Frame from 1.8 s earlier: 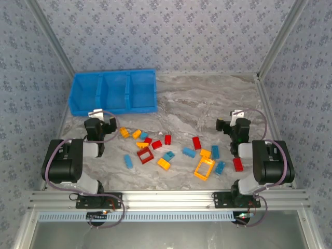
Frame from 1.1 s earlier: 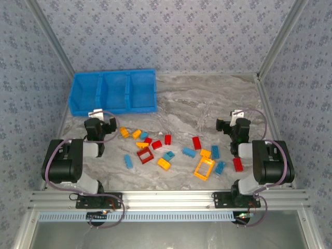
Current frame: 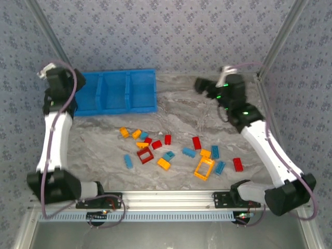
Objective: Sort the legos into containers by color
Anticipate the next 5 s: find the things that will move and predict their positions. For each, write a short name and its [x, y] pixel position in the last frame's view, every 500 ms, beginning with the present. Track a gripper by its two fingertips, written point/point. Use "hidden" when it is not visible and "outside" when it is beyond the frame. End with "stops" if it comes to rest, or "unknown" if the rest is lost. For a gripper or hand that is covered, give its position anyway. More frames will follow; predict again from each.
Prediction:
blue three-compartment bin: [114, 92] [114, 92] [121, 93] [128, 93] [157, 98] [164, 98] [165, 99] stops
robot's left gripper: [58, 89]/[75, 75] [86, 100]/[100, 94] [94, 100]/[103, 97] [105, 98]/[109, 97] [139, 102]/[143, 102] [148, 105]/[152, 104] [149, 105]/[153, 104] [151, 102]/[160, 101] [158, 123]/[171, 126] [153, 158]/[162, 165] [154, 157]/[163, 164]
robot's right gripper: [199, 79]/[218, 83] [145, 104]/[163, 97] [143, 110]/[160, 104] [144, 112]/[160, 106] [164, 116]/[182, 112] [181, 119]/[200, 117] [186, 121]/[204, 120] [198, 130]/[210, 132] [204, 154]/[210, 157] [198, 160]/[202, 162] [199, 162]/[199, 162]

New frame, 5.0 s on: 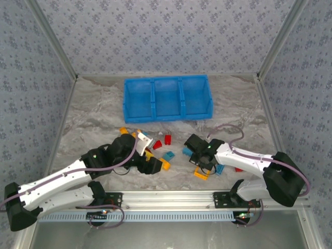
yellow window frame lego: [204, 168] [202, 122] [198, 101] [198, 98] hidden hidden hidden [198, 98] stops
long narrow blue brick: hidden [128, 161] [128, 161] [128, 161] [128, 161] [128, 161] [128, 161] [128, 161] hidden hidden [141, 98]
robot's left gripper: [154, 157]/[163, 164] [157, 135]/[169, 140] [165, 110]/[179, 111] [166, 110]/[179, 111] [158, 116]/[171, 118] [132, 133]/[146, 133] [118, 157]/[131, 154] [123, 162]/[131, 160] [126, 151]/[130, 150] [139, 101]/[142, 101] [139, 97]/[146, 96]
robot's right gripper: [199, 162]/[199, 162] [198, 115]/[198, 115] [191, 92]/[191, 92] [192, 93]/[192, 93] [190, 94]/[197, 94] [184, 86]/[195, 85] [167, 149]/[179, 141] [158, 161]/[170, 151] [155, 154]/[167, 145] [157, 122]/[171, 117] [157, 123]/[171, 119]

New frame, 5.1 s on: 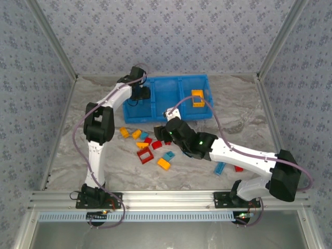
red window frame lego: [145, 155] [145, 155] [145, 155] [158, 123] [165, 96] [164, 96] [163, 99] stops
robot's left gripper: [139, 97]/[147, 96] [127, 102]/[138, 100] [111, 149]/[124, 147] [117, 159]/[128, 155] [134, 132]/[146, 129] [152, 120]/[165, 121] [143, 122]/[156, 122] [122, 126]/[134, 124] [129, 133]/[141, 130] [136, 136]/[145, 131] [139, 138]/[146, 131]
robot's right gripper: [157, 127]/[170, 123] [148, 147]/[153, 144] [150, 153]/[152, 151] [158, 141]/[158, 141] [173, 94]/[173, 94] [168, 93]/[169, 93] [165, 93]/[172, 93] [167, 75]/[175, 75] [159, 133]/[170, 127] [160, 140]/[171, 134] [161, 141]/[172, 136]

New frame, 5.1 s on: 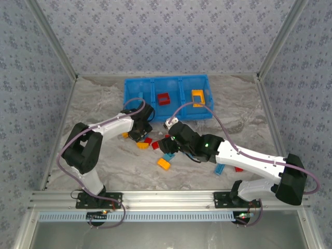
small blue brick: [144, 136] [144, 137] hidden hidden [139, 115] hidden [139, 115] stops
robot's left gripper: [139, 138]/[146, 131] [142, 138]/[146, 134] [138, 120]/[143, 117] [138, 108]/[143, 105] [134, 108]/[144, 103] [155, 131]/[168, 134] [155, 148]/[167, 153] [156, 145]/[168, 150] [156, 143]/[168, 147] stops
robot's right gripper: [161, 142]/[172, 136] [162, 142]/[173, 137] [164, 138]/[174, 133] [162, 136]/[173, 131] [173, 136]/[185, 132] [200, 155]/[213, 155] [200, 159]/[212, 159] [200, 151]/[212, 148] [198, 148]/[209, 145] [200, 157]/[212, 153] [204, 153]/[214, 150]

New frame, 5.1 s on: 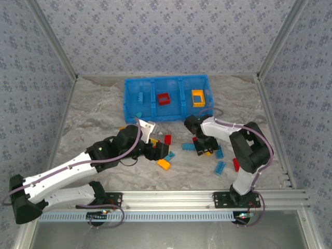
short yellow brick: [208, 151] [203, 132] [198, 113] [194, 98] [191, 98] [189, 98] stops
red brick: [168, 140] hidden hidden hidden hidden [168, 140] [168, 140] [168, 140] [168, 140] [168, 138] [167, 112]
robot's left gripper: [158, 143]/[169, 147] [159, 144]/[170, 149] [162, 137]/[174, 141] [166, 134]/[178, 138] [168, 135]/[180, 139] [161, 139]/[173, 144] [143, 140]/[156, 143] [139, 138]/[152, 139] [161, 134]/[174, 137] [166, 137]/[170, 138] [170, 110]/[174, 110]
robot's right gripper: [204, 153]/[214, 150] [207, 151]/[213, 150] [200, 118]/[205, 118] [192, 99]/[197, 100] [188, 93]/[196, 94] [194, 85]/[203, 86] [188, 123]/[200, 121] [175, 155]/[186, 150] [181, 149]/[196, 145] [189, 147]/[204, 144] [181, 138]/[197, 135]

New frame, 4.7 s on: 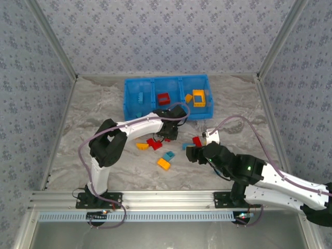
red brick: [168, 137] [166, 96] [172, 95] stops
rounded yellow brick: [164, 164] [164, 164] [164, 164] [164, 164] [164, 164] hidden hidden [171, 145] hidden [195, 105] [192, 108]
robot's left gripper: [166, 135]/[170, 136] [170, 92]/[174, 92] [167, 91]/[175, 89] [165, 87]/[175, 85] [136, 125]/[147, 124] [126, 154]/[137, 154] [128, 155]/[139, 155] [135, 152]/[145, 152] [157, 140]/[169, 143] [163, 136]/[176, 141] [160, 143]/[174, 150]
robot's right gripper: [189, 147]/[204, 143] [175, 130]/[191, 127] [172, 126]/[188, 122] [176, 126]/[192, 123] [164, 150]/[176, 142] [163, 175]/[176, 166] [161, 168]/[169, 163] [166, 154]/[172, 151] [196, 108]/[202, 109] [191, 105]/[196, 106] [192, 104]/[200, 105]

